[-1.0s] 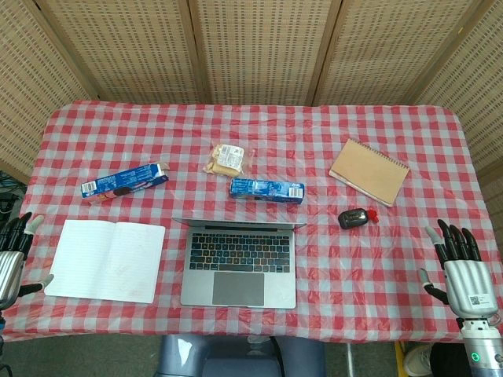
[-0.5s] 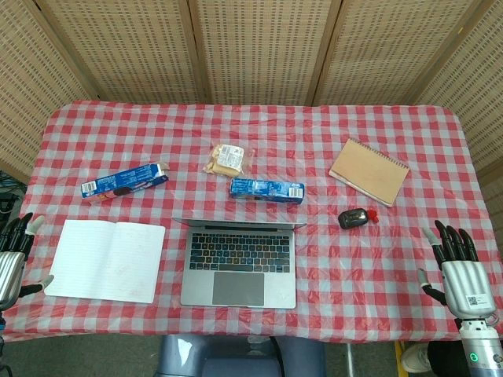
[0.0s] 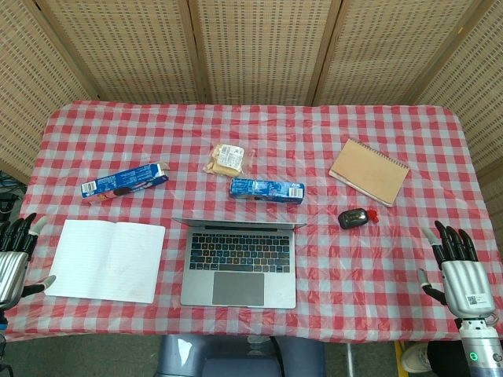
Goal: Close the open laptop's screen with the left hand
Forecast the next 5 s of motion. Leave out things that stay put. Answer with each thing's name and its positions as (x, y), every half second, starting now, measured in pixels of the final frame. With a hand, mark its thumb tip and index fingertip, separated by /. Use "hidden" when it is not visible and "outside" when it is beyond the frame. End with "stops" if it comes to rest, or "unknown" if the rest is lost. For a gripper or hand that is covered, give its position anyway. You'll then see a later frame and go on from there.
left robot hand: (54, 277)/(46, 218) (81, 258)/(88, 212) (115, 237)/(148, 199) (155, 218)/(190, 185) (195, 213)/(224, 198) (219, 221)/(239, 217) (227, 236)/(242, 236) (225, 250)/(238, 256) (225, 263)/(236, 271) (225, 275)/(234, 284) (223, 287)/(231, 296)
right robot hand: (420, 269)/(424, 229) (422, 268)/(427, 227) (423, 267)/(428, 226) (423, 267)/(428, 226) (425, 265)/(431, 225) (430, 264)/(436, 225) (431, 263)/(436, 225) (431, 264)/(437, 225) (433, 264)/(438, 225) (434, 263)/(439, 224) (438, 262)/(442, 223)

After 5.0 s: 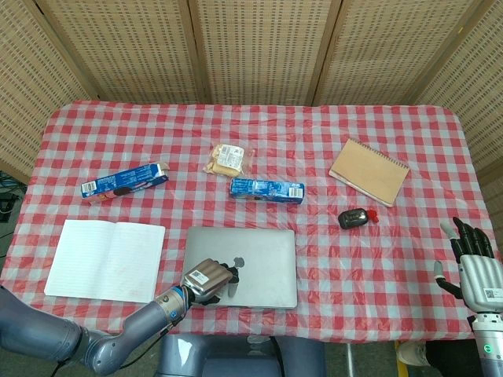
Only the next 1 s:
left robot hand: (223, 287)/(231, 296) (220, 288)/(227, 296) (219, 267)/(242, 236)

